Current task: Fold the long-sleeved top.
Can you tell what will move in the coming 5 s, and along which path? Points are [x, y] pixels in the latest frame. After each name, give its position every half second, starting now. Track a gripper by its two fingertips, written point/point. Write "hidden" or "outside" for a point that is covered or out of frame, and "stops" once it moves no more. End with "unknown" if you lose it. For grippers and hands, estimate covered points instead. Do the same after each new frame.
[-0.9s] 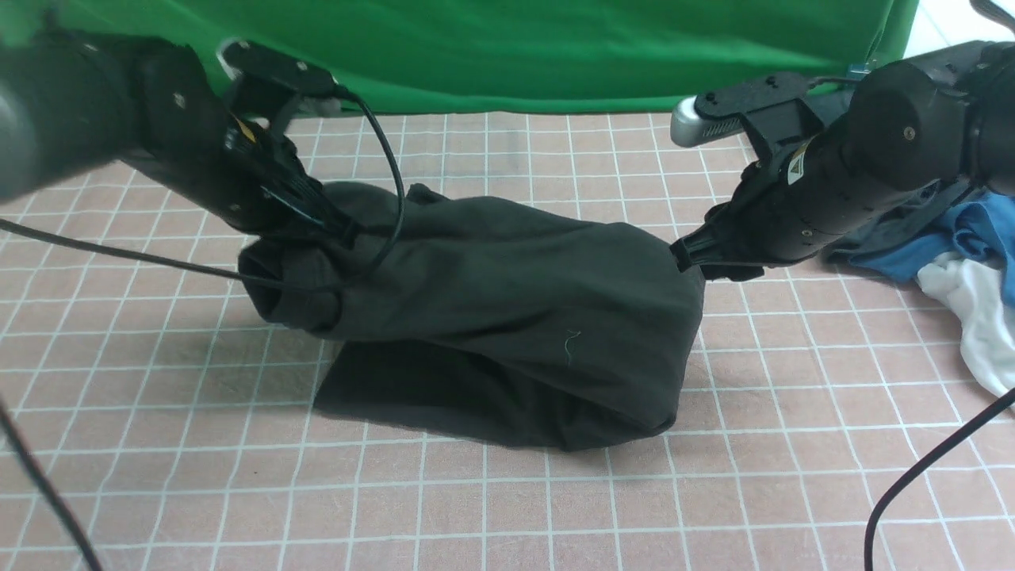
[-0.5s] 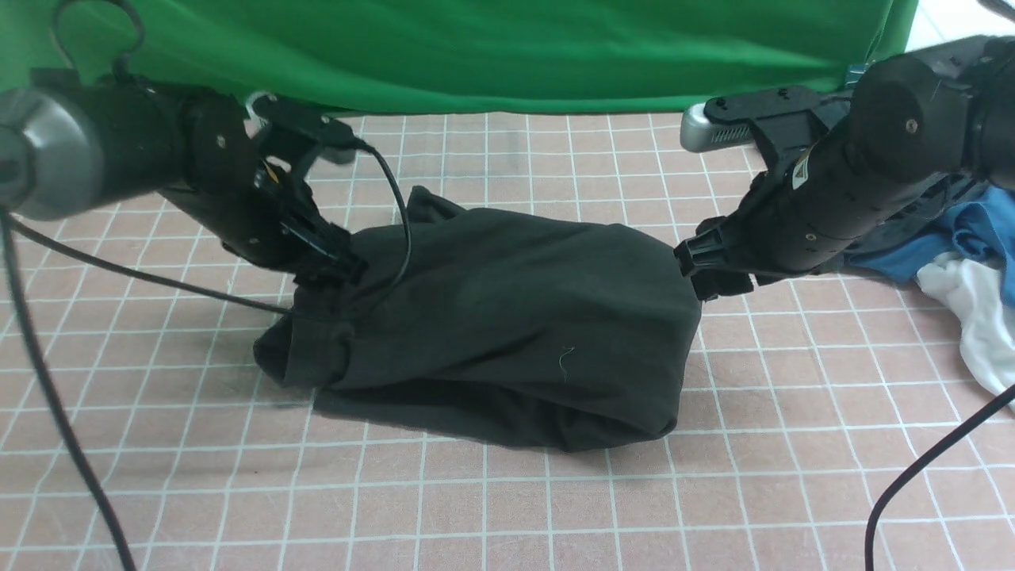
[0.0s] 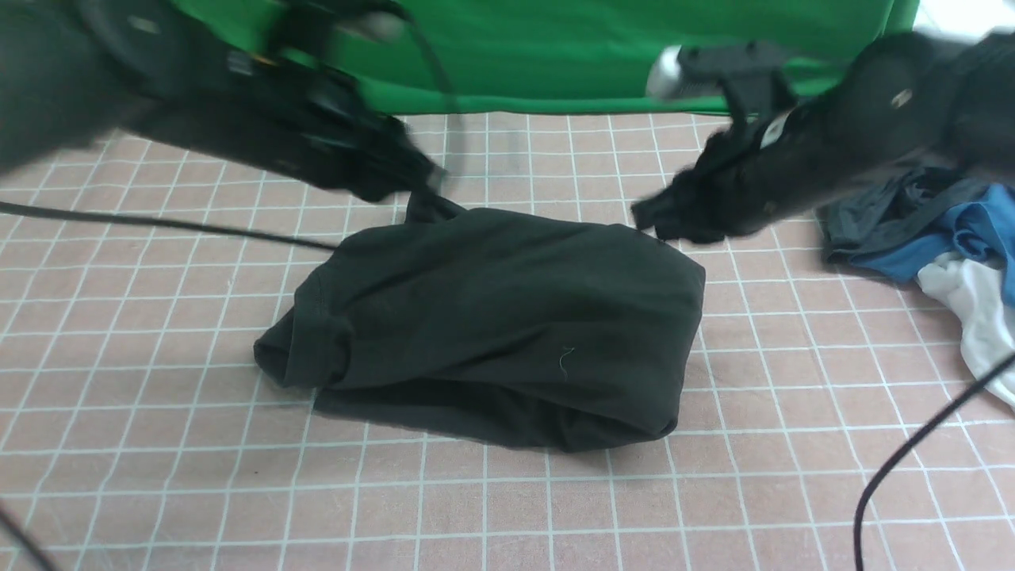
black long-sleeved top: [500, 327] [500, 330] [502, 334] [505, 338] [507, 339] [509, 338] [506, 335] [500, 315] [498, 306] stops
robot's left gripper: [417, 179]/[436, 186] [584, 374]/[585, 376] [590, 278]/[592, 280] [537, 241]/[539, 242] [462, 247]/[464, 249] [315, 392]/[318, 394] [287, 454]/[290, 457] [280, 402]/[283, 404] [266, 360]/[269, 363] [126, 387]/[129, 390] [111, 389]/[115, 391]
robot's right gripper: [664, 239]/[667, 239] [684, 319]/[686, 319] [695, 251]/[698, 251] [616, 389]/[618, 388] [657, 409]/[660, 408] [686, 291]/[748, 306] [684, 310]/[702, 314] [659, 230]/[666, 228] [662, 188]/[703, 177] [868, 294]/[888, 290] [967, 423]/[974, 422]

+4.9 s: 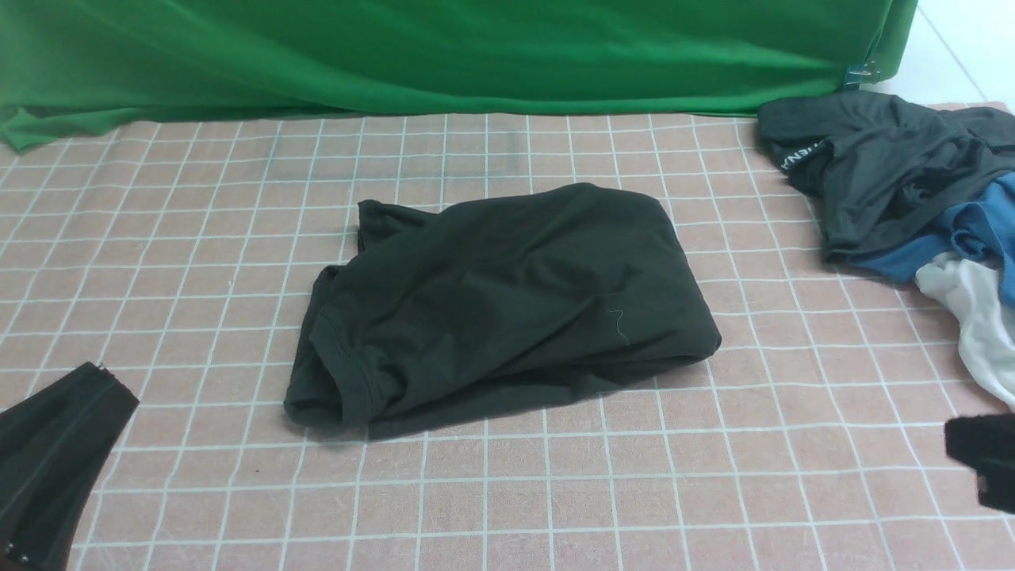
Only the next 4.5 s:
robot's left gripper: [111, 389]/[114, 391] [111, 389]/[115, 391] [111, 389]/[115, 391] [114, 391]/[117, 394] [114, 391]/[117, 394] [114, 391]/[117, 394] [91, 392]/[95, 394] [70, 479]/[73, 479] [59, 479]/[62, 480] [58, 480]/[62, 480]
robot's right gripper: [957, 447]/[973, 446] [972, 386]/[976, 386] outside outside outside outside outside outside stops

